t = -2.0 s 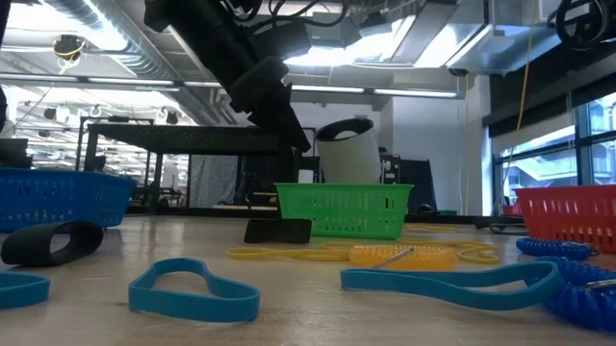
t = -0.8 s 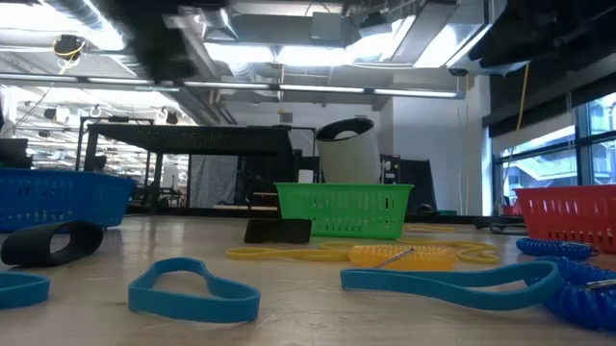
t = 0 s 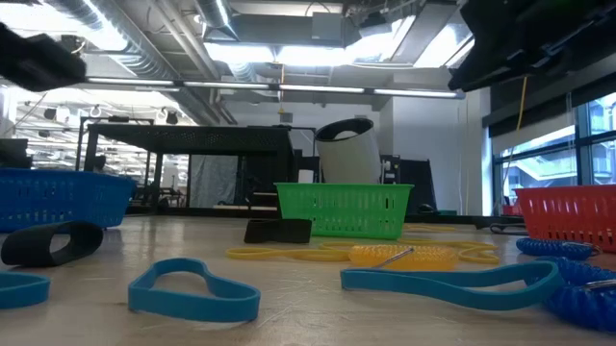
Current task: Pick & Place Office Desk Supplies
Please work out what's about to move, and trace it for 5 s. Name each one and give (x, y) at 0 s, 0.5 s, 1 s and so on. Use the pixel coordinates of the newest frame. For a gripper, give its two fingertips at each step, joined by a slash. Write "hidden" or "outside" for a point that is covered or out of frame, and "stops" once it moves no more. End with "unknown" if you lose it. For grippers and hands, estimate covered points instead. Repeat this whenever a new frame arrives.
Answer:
wide black rubber band: (52, 244) (52, 244) (52, 244) (52, 244) (52, 244) (52, 244) (52, 244) (89, 243) (126, 241) (134, 241) (134, 241)
robot's left gripper: outside outside outside outside outside outside outside (138, 6)/(137, 6) outside outside (263, 2)/(263, 2)
robot's right gripper: (450, 88)/(462, 90) (448, 89)/(460, 91) (444, 92)/(457, 94) (444, 93)/(456, 95) (444, 94)/(457, 96) (444, 95)/(457, 97) (444, 95)/(457, 97) (444, 95)/(456, 96) (435, 87)/(448, 90) (400, 66)/(410, 72) (350, 53)/(354, 64)

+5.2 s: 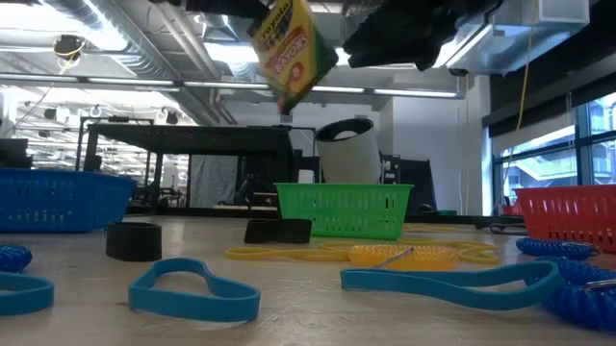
yellow Crayola crayon box: (294, 53) (300, 60) (315, 44) (312, 50) (361, 65) (423, 83) (508, 116) (589, 151) hidden hidden hidden
robot's left gripper: (271, 16)/(271, 16) (279, 30)/(279, 30) (293, 2)/(293, 2) (293, 0)/(293, 0) (293, 1)/outside (286, 20)/(290, 9) (274, 46)/(277, 37) (274, 46)/(277, 37) (274, 46)/(276, 37) (271, 50)/(273, 39) (182, 107)/(160, 88)
robot's right gripper: (345, 51)/(349, 64) (337, 42)/(341, 59) (319, 52)/(326, 69) (321, 62)/(323, 65) (321, 62)/(323, 65) (396, 81)/(396, 84) (592, 112)/(590, 115) outside outside outside (530, 147)/(528, 142)

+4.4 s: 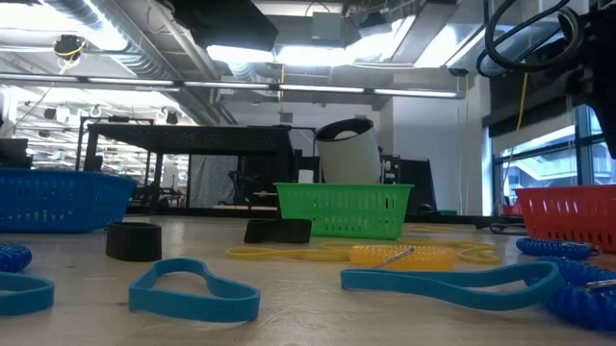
wide black rubber band: (134, 241) (134, 241) (134, 241) (134, 241) (152, 234) (165, 232) (183, 214) (253, 115) (264, 63) (166, 116) (81, 177)
robot's left gripper: (274, 46)/(276, 37) (196, 101)/(179, 82) (171, 144)/(136, 132) (162, 209)/(113, 202) (152, 223)/(102, 217) (169, 231)/(126, 228) (166, 229)/(164, 229) (270, 107)/(270, 107) (290, 45)/(290, 45) (149, 119)/(149, 119) (80, 183)/(81, 183)
robot's right gripper: outside (572, 157)/(564, 152) (423, 83)/(431, 87) (375, 60)/(385, 65) (345, 21)/(354, 28) (346, 24)/(355, 31) stops

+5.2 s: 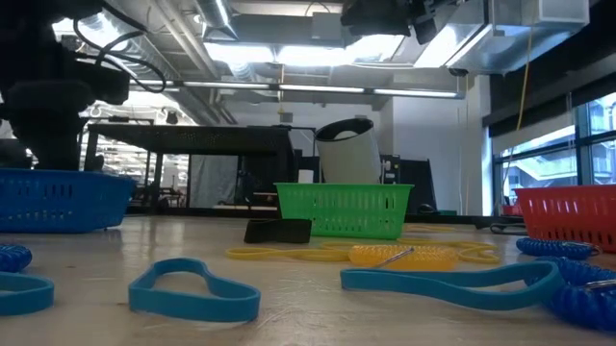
robot's left gripper: (76, 188)/(76, 188) (70, 189)/(71, 189) (86, 170)/(87, 169) (127, 133)/(128, 127) outside outside outside outside outside outside outside
robot's right gripper: (343, 23)/(351, 32) (343, 23)/(351, 32) (343, 23)/(351, 32) (339, 12)/(346, 25) (335, 2)/(341, 19) stops

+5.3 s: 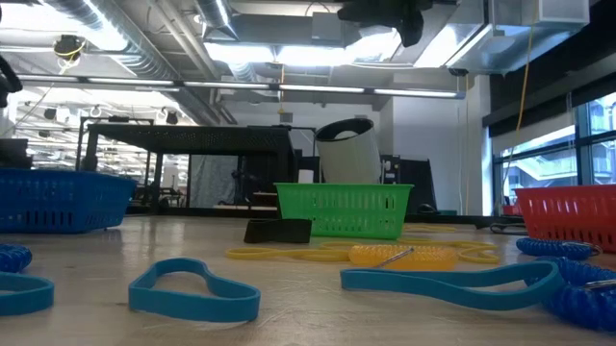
red coil keychain: hidden hidden hidden (240, 35) (284, 3) (304, 0) (308, 0) (313, 0) (301, 2) (305, 12) (324, 124)
robot's left gripper: outside outside (117, 58)/(115, 58) (257, 24)/(257, 24) outside outside outside outside outside (287, 16)/(298, 14) (263, 19)/(277, 16)
robot's right gripper: outside/(339, 15) outside/(339, 16) outside/(339, 15) outside outside outside outside outside outside (308, 10)/(309, 12) (331, 128)/(332, 129)

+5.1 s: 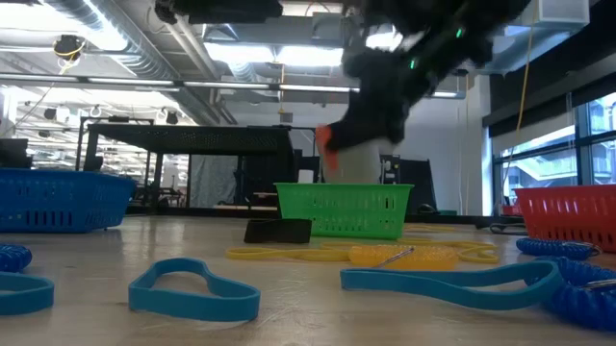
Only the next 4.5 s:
wide black rubber band: (278, 232) (278, 232) (278, 232) (278, 232) (278, 232) (274, 229) (287, 89) (245, 50) (164, 101) (84, 151)
red coil keychain: (327, 147) (318, 185) (322, 224) stops
robot's left gripper: (266, 16)/(279, 11) (270, 24)/(283, 16) (279, 112)/(286, 99) (248, 189)/(253, 186) (260, 240)/(267, 247) (274, 236)/(274, 237) (298, 120)/(298, 120) outside (193, 92)/(193, 92) (73, 158)/(74, 158)
robot's right gripper: (327, 152)/(327, 153) (325, 180)/(326, 182) (323, 175)/(329, 185) (317, 98)/(319, 119) (325, 57)/(324, 81) (336, 20)/(331, 47) (338, 15)/(332, 43) (338, 14)/(333, 41) (328, 36)/(330, 56) (329, 34)/(330, 55)

